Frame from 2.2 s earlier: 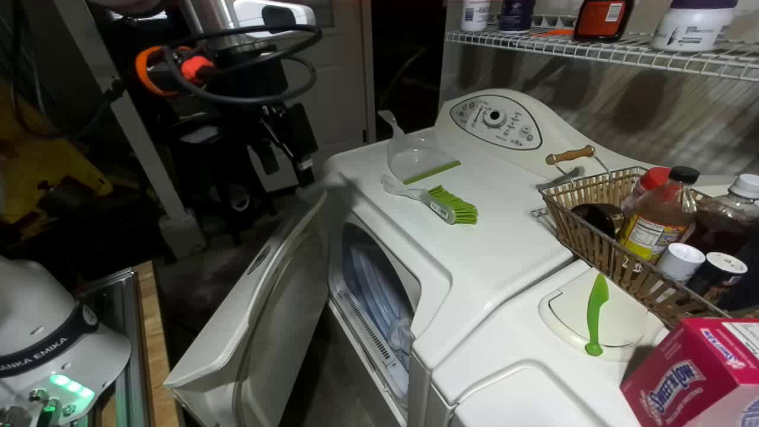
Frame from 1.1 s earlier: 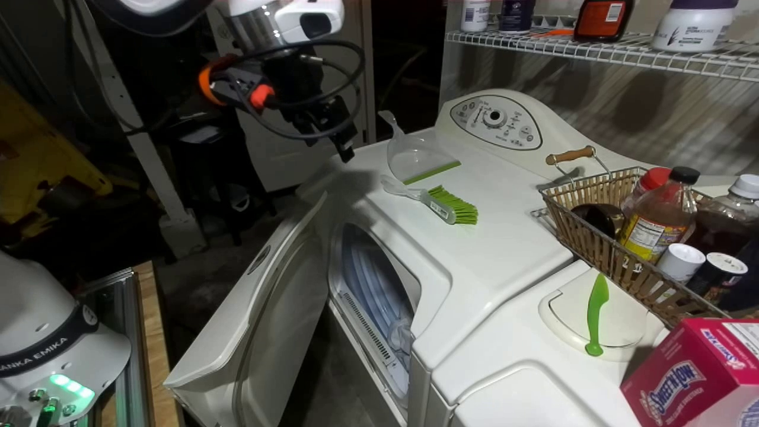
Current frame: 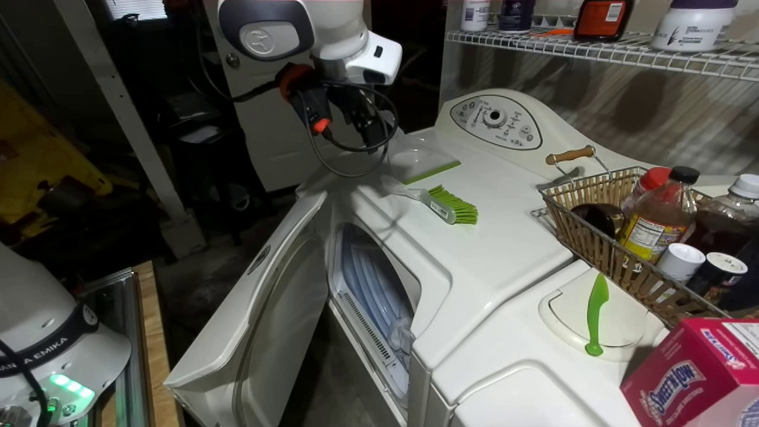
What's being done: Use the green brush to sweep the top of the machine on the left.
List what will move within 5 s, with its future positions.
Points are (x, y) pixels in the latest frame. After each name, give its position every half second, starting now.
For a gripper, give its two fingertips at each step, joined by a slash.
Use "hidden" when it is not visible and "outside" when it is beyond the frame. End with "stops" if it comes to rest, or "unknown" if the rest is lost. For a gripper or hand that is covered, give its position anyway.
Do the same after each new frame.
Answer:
hand brush with green bristles: (435, 200) (435, 200) (435, 200) (435, 200) (435, 200) (435, 195) (434, 184) (428, 174) (407, 175) (393, 173) (394, 170)
gripper: (373, 152)/(353, 125) (369, 174)/(364, 146) (393, 185)/(395, 154) (393, 189)/(398, 157) (398, 200)/(405, 167) (402, 204)/(407, 179) (405, 193)/(408, 181) (404, 182)/(404, 178) (374, 189)/(375, 186) (360, 194)/(360, 192) (361, 185)/(362, 182)

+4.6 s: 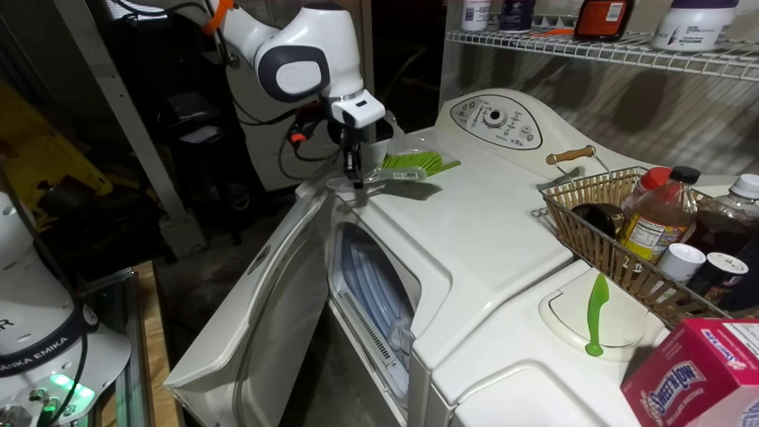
hand brush with green bristles: (393, 171) (394, 170) (397, 179) (390, 187) (383, 195) (418, 215) (467, 230) (475, 236) (483, 242) (487, 241) (471, 227)
gripper: (360, 189)/(361, 186) (362, 191)/(362, 188) (361, 200)/(362, 199) (344, 196)/(345, 197) (335, 204)/(336, 206) (381, 213)/(380, 216) (440, 222)/(437, 227) (458, 219)/(454, 224) (464, 234)/(460, 238) (470, 239)/(466, 243) (455, 223)/(451, 227)

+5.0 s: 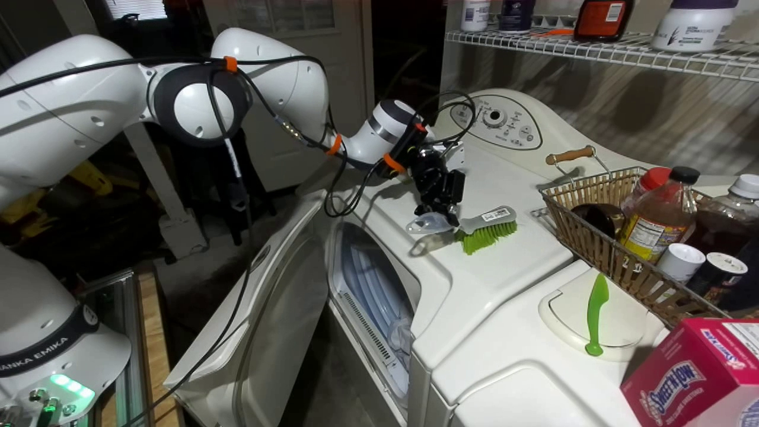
hand brush with green bristles: (471, 227) (456, 218) (436, 206) (421, 197) (415, 189) (410, 181) (412, 165) (445, 138) (473, 137) (479, 151) (502, 186)
gripper: (455, 223)/(451, 227) (440, 214)/(437, 218) (419, 205)/(415, 208) (404, 198)/(401, 200) (395, 193)/(392, 195) (394, 190)/(390, 191) (400, 164)/(396, 167) (445, 128)/(442, 132) (464, 128)/(461, 133) (474, 144)/(470, 148) (504, 184)/(499, 189)

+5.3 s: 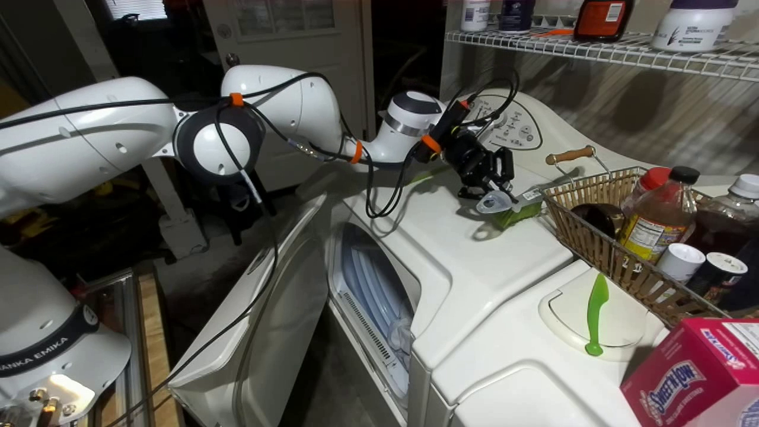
hand brush with green bristles: (514, 205) (522, 208) (531, 210) (531, 217) (522, 219) (504, 213) (482, 206) (467, 192) (465, 171) (464, 151) (496, 135)
gripper: (514, 198)/(510, 202) (542, 189)/(538, 194) (541, 201)/(537, 206) (542, 209)/(538, 214) (525, 215)/(521, 220) (503, 215)/(499, 218) (481, 213)/(477, 216) (466, 196)/(462, 199) (458, 187)/(454, 189) (473, 151)/(470, 154) (504, 110)/(502, 115)

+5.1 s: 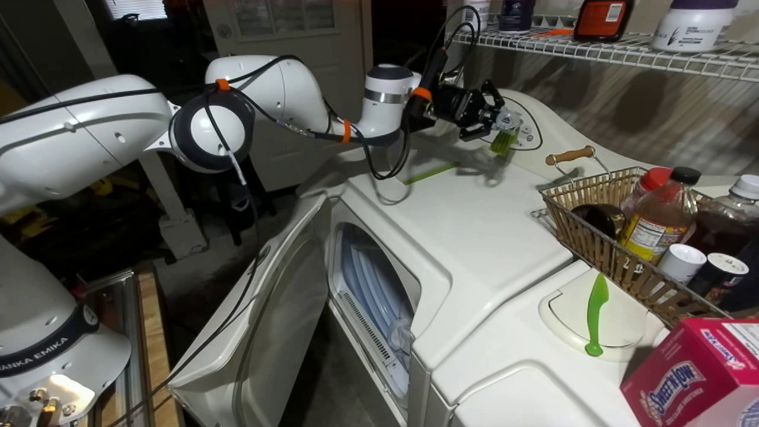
hand brush with green bristles: (506, 130) (524, 157) (523, 168) (519, 172) (513, 173) (499, 170) (483, 176) (463, 176) (452, 147) (447, 128) (462, 148)
gripper: (516, 116)/(513, 121) (534, 142)/(532, 147) (532, 152)/(531, 158) (531, 164)/(529, 169) (529, 158)/(527, 163) (520, 156)/(518, 160) (504, 171)/(501, 175) (481, 178)/(478, 180) (475, 158)/(472, 161) (451, 114)/(447, 117) (463, 112)/(460, 116)

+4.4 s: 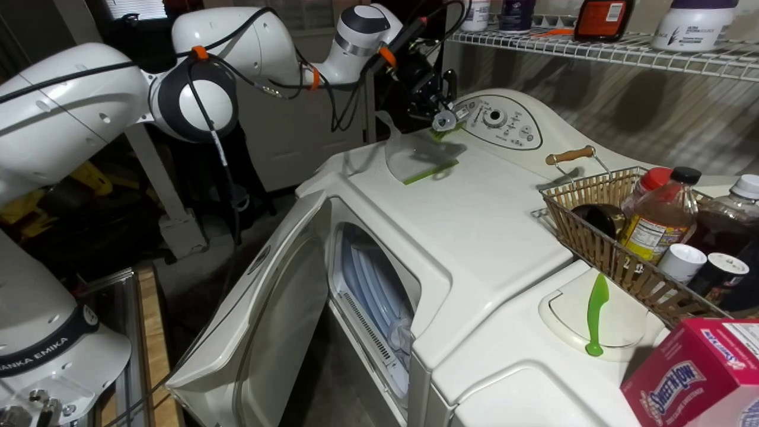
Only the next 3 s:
hand brush with green bristles: (444, 123) (459, 144) (474, 165) (487, 187) (495, 211) (501, 225) (502, 225)
gripper: (456, 118)/(452, 122) (459, 110)/(455, 114) (480, 142)/(476, 146) (483, 196)/(479, 199) (494, 220)/(490, 222) (500, 228)/(481, 234) (493, 186)/(459, 202)

